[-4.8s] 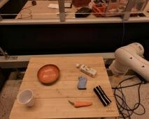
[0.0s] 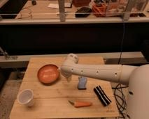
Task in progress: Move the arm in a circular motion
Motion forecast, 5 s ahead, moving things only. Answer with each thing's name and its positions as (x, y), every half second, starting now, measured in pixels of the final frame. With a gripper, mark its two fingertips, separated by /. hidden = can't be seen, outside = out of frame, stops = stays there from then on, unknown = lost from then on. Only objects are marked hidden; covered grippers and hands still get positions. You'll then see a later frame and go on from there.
robot's right gripper: (70, 81)/(60, 70) (70, 80)/(58, 72) (69, 80)/(57, 72) (68, 80)/(56, 73) (68, 79)/(55, 71) (78, 74)/(66, 66) (93, 72)/(80, 65) (101, 83)/(86, 75) (105, 93)/(88, 84) (93, 90)/(75, 84) (79, 80)/(60, 78)

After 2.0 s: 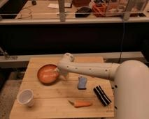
robot's right gripper: (68, 79)/(55, 71) (78, 74)/(66, 66) (93, 72)/(80, 65) (101, 83)/(86, 75) (105, 93)/(88, 84) (93, 90)/(75, 84) (79, 80)/(60, 78) (80, 68)/(63, 65) (87, 60)/(73, 56) (99, 64)/(86, 57) (104, 76)/(90, 68)

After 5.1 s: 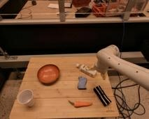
robot's right gripper: (105, 79)/(90, 71) (103, 90)/(86, 81) (88, 87)/(70, 82) (78, 78)/(59, 77) (75, 65)/(58, 63) (82, 58)/(67, 54) (94, 63)/(81, 57) (100, 75)/(86, 67) (105, 90)/(90, 80) (96, 96)/(79, 88) (78, 88)/(59, 85)

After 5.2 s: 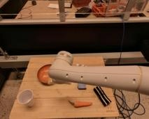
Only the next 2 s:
robot's right gripper: (70, 83)/(51, 83) (62, 68)/(44, 68) (71, 61)/(55, 58) (85, 63)/(71, 57) (99, 70)/(86, 63)

